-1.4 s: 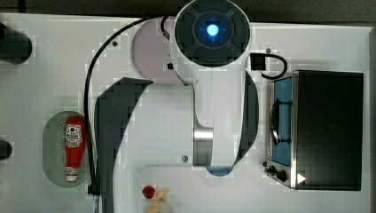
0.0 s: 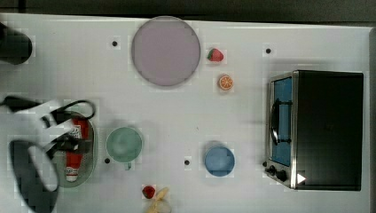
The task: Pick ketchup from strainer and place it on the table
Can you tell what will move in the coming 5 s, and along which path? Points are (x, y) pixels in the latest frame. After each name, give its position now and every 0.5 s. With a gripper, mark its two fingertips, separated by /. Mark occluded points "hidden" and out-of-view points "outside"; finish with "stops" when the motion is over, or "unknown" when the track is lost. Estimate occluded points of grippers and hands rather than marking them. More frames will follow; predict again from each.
red ketchup bottle: (75, 147) (75, 147) (76, 147) (76, 147) (75, 148) (75, 149) (68, 149) (70, 145) (129, 109) hidden (217, 113)
gripper: (82, 143)/(48, 135) (50, 150)/(16, 149) (76, 144)/(47, 143) (90, 148)/(65, 147) (88, 138)/(70, 137) (80, 145)/(63, 143) (56, 152)/(37, 149) (76, 138)/(54, 136) (147, 98)/(125, 95) (219, 99)/(198, 93) (230, 111)/(212, 105)

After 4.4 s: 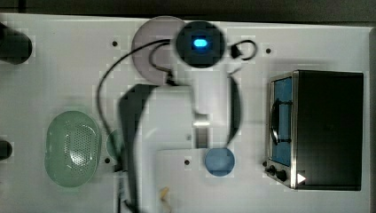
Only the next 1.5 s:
red ketchup bottle: hidden (219, 112) (205, 122) (198, 129)
gripper: (208, 96)/(186, 90) (233, 109)/(214, 102) (212, 121)/(197, 116) (203, 131)/(186, 125)

